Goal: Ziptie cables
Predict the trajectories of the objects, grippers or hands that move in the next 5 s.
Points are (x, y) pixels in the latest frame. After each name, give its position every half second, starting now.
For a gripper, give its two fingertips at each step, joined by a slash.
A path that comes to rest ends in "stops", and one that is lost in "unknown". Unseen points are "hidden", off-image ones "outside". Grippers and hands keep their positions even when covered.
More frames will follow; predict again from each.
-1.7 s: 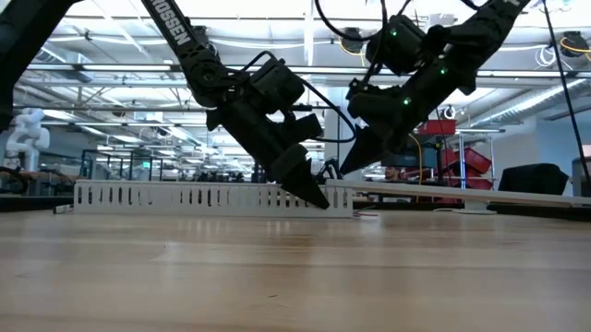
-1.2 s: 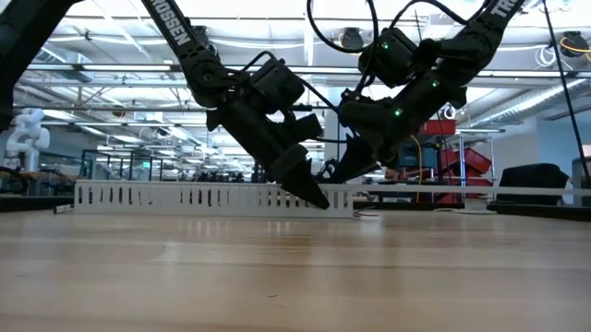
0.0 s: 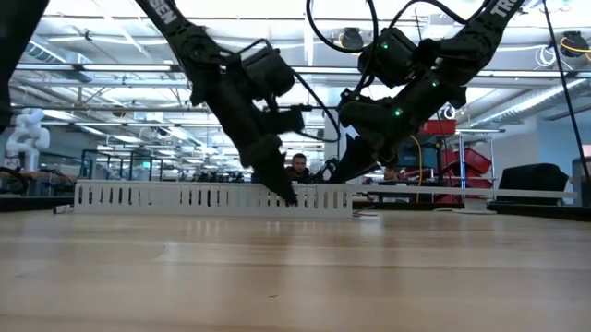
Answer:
white slotted cable duct: (213, 199) (218, 198) (220, 199) (216, 198) (218, 199) (221, 199) (230, 199) (233, 199) stops
long white duct cover: (431, 190) (418, 189) (410, 188) (410, 189) (410, 189) (410, 188) (413, 188) (411, 188) (401, 188) (391, 187) (387, 187)
bundle of cables: (216, 209) (220, 209) (221, 209) (217, 209) (220, 209) (222, 209) (231, 208) (234, 208) stops
robot's left gripper: (292, 196)/(294, 201) (299, 214)/(302, 219) (303, 213)/(307, 217) (295, 197)/(297, 201) (277, 198)/(276, 201) (263, 210)/(263, 215) (276, 212)/(276, 217) (276, 212)/(277, 218) (285, 209)/(285, 214) (305, 193)/(307, 195) (256, 210)/(256, 213)
robot's right gripper: (337, 193)/(337, 193) (331, 187)/(331, 187) (314, 195)/(314, 195) (308, 192)/(308, 192) (309, 195)/(309, 195) (306, 193)/(306, 193) (307, 182)/(307, 182) (338, 178)/(338, 178) (315, 182)/(315, 182) (317, 185)/(317, 185) (319, 187)/(319, 187)

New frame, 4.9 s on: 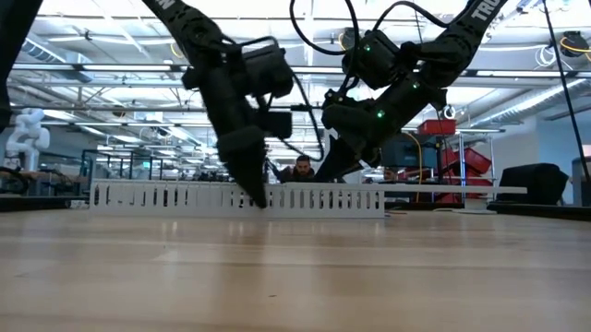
white slotted cable duct: (237, 199) (237, 199) (246, 199) (252, 199) (254, 199) (260, 199) (258, 199) (243, 199) (239, 199) stops
long white duct cover: (387, 187) (387, 187) (387, 187) (389, 187) (391, 187) (398, 187) (393, 187) (374, 187) (368, 187) (371, 187) (378, 187)
bundle of cables: (238, 208) (238, 208) (247, 208) (253, 208) (256, 208) (262, 208) (260, 208) (246, 209) (241, 209) stops
robot's left gripper: (265, 203)/(264, 204) (246, 218)/(248, 223) (260, 215)/(262, 219) (264, 213)/(266, 218) (266, 213)/(267, 218) (273, 209)/(274, 215) (273, 209)/(274, 214) (280, 203)/(283, 206) (273, 208)/(276, 211) (270, 204)/(272, 207) (251, 194)/(250, 196)
robot's right gripper: (319, 187)/(319, 187) (319, 189)/(319, 189) (307, 186)/(307, 186) (325, 166)/(325, 166) (300, 186)/(300, 186) (299, 151)/(299, 151) (327, 165)/(327, 165) (314, 187)/(314, 187) (298, 179)/(298, 179) (272, 195)/(272, 195) (271, 194)/(271, 194)

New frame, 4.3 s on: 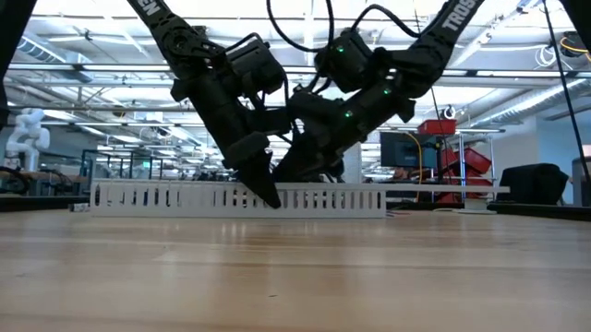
white slotted cable duct: (238, 199) (238, 199) (238, 199) (234, 199) (227, 199) (220, 199) (216, 199) stops
long white duct cover: (368, 187) (375, 187) (382, 187) (383, 187) (373, 187) (363, 186) (352, 186) (346, 186) stops
bundle of cables: (240, 209) (240, 209) (239, 209) (236, 210) (229, 210) (222, 210) (216, 210) stops
robot's left gripper: (276, 212)/(278, 215) (244, 191)/(244, 192) (267, 199)/(268, 202) (273, 196)/(274, 199) (267, 197)/(267, 200) (260, 199)/(259, 200) (254, 171)/(254, 165) (226, 170)/(233, 175) (264, 163)/(271, 165) (232, 206)/(236, 213) (232, 206)/(236, 212)
robot's right gripper: (273, 194)/(273, 194) (271, 194)/(271, 194) (266, 181)/(266, 181) (302, 162)/(302, 162) (299, 197)/(299, 197) (297, 196)/(297, 196) (296, 196)/(296, 196) (295, 195)/(295, 195) (294, 194)/(294, 194) (294, 194)/(294, 194) (281, 186)/(281, 186)

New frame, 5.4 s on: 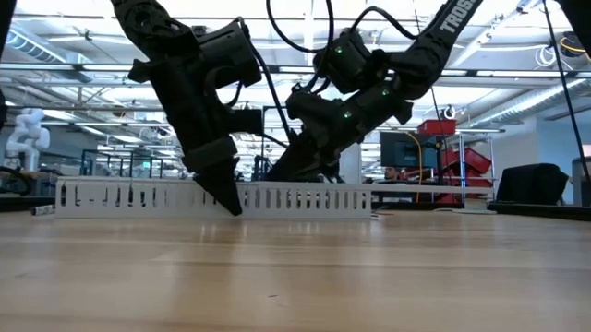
white slotted cable duct: (213, 199) (237, 199) (241, 200) (243, 200) (243, 200) (249, 200) (249, 200) (246, 200) (247, 200) (254, 200) (261, 200)
long white duct cover: (346, 186) (369, 186) (371, 187) (372, 187) (370, 187) (373, 186) (366, 186) (364, 186) (374, 186) (369, 186) (360, 186)
bundle of cables: (212, 210) (237, 210) (241, 210) (243, 210) (243, 210) (248, 210) (248, 210) (245, 210) (248, 210) (254, 210) (261, 210)
robot's left gripper: (236, 210)/(238, 219) (253, 207)/(256, 216) (257, 212)/(259, 221) (258, 212)/(260, 220) (258, 212)/(260, 221) (266, 208)/(269, 216) (264, 208)/(267, 216) (261, 204)/(264, 213) (222, 200)/(223, 211) (228, 206)/(229, 214) (236, 204)/(238, 211)
robot's right gripper: (270, 186)/(270, 186) (294, 163)/(294, 163) (289, 195)/(289, 195) (296, 170)/(296, 170) (279, 183)/(279, 183) (283, 157)/(283, 157) (307, 189)/(307, 189) (294, 194)/(294, 194) (294, 194)/(294, 194) (289, 190)/(289, 190) (274, 178)/(274, 178)

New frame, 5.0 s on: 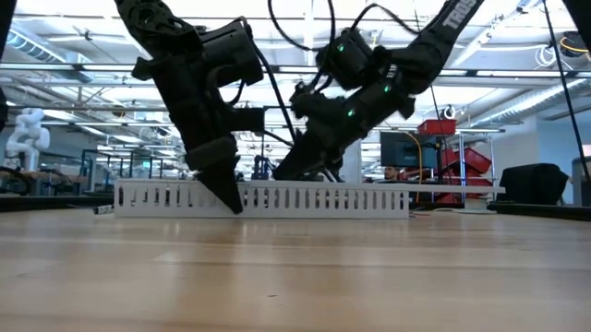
white slotted cable duct: (261, 200) (261, 200) (263, 200) (264, 200) (270, 200) (275, 200) (284, 200) stops
long white duct cover: (360, 186) (348, 186) (349, 186) (349, 186) (349, 186) (348, 186) (349, 186) (345, 186) (338, 186) (342, 185) (345, 185)
bundle of cables: (261, 210) (261, 210) (263, 210) (264, 210) (270, 210) (275, 210) (283, 210) stops
robot's left gripper: (236, 204)/(238, 211) (239, 203)/(241, 210) (242, 201)/(244, 209) (211, 195)/(212, 206) (212, 208)/(211, 218) (225, 205)/(226, 214) (234, 205)/(236, 213) (235, 205)/(236, 214) (237, 206)/(238, 214) (242, 182)/(247, 187) (200, 189)/(197, 199)
robot's right gripper: (274, 178)/(274, 178) (284, 178)/(284, 178) (268, 191)/(268, 191) (270, 194)/(270, 194) (272, 196)/(272, 196) (252, 182)/(252, 182) (264, 149)/(264, 149) (264, 184)/(264, 184) (257, 192)/(257, 192) stops

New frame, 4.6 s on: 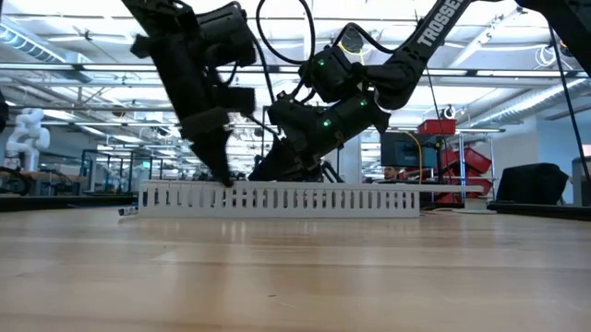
white slotted cable duct: (279, 199) (284, 199) (288, 199) (292, 199) (291, 199) (292, 199) (294, 199) (297, 200) (303, 200) (312, 200) (319, 200)
long white duct cover: (344, 185) (346, 185) (347, 185) (348, 185) (342, 185) (339, 185) (342, 185) (353, 186) (359, 186) (366, 186) (368, 185)
bundle of cables: (279, 210) (284, 210) (288, 210) (292, 210) (291, 210) (292, 210) (295, 210) (298, 211) (304, 211) (313, 211) (319, 211)
robot's left gripper: (229, 180)/(232, 185) (200, 195)/(198, 206) (206, 204)/(206, 212) (215, 201)/(215, 209) (215, 201)/(214, 209) (222, 199)/(221, 206) (223, 193)/(224, 201) (193, 195)/(189, 207) (198, 206)/(197, 214) (210, 204)/(209, 210) (219, 200)/(219, 206)
robot's right gripper: (256, 192)/(256, 192) (256, 192)/(256, 192) (245, 181)/(245, 181) (242, 159)/(242, 159) (273, 179)/(273, 179) (249, 185)/(249, 185) (251, 188)/(251, 188) (253, 190)/(253, 190) (254, 193)/(254, 193) (243, 185)/(243, 185) (288, 155)/(288, 155)

